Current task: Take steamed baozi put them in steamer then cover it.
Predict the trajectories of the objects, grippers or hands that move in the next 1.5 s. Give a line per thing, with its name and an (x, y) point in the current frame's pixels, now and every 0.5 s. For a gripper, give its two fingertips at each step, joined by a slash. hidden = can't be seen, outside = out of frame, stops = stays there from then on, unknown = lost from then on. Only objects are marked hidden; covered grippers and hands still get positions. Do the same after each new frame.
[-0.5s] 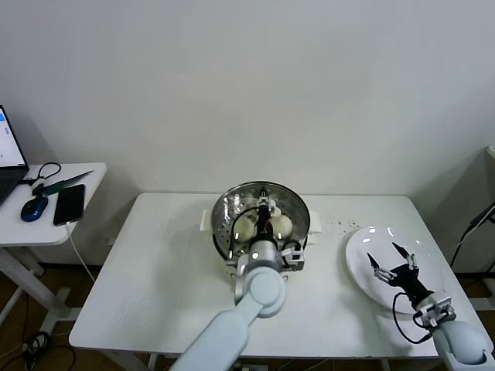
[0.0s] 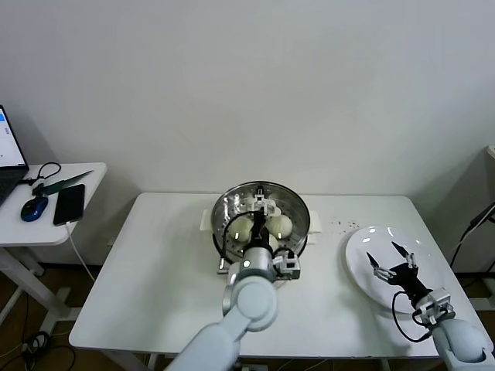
robot's left gripper: (261, 184)/(263, 207) (236, 184)/(245, 208) (179, 186)/(206, 205) (128, 223)/(165, 229)
robot's right gripper: (391, 246)/(365, 256) (390, 244)/(364, 254) (386, 239)/(359, 248) (379, 239)/(351, 248)

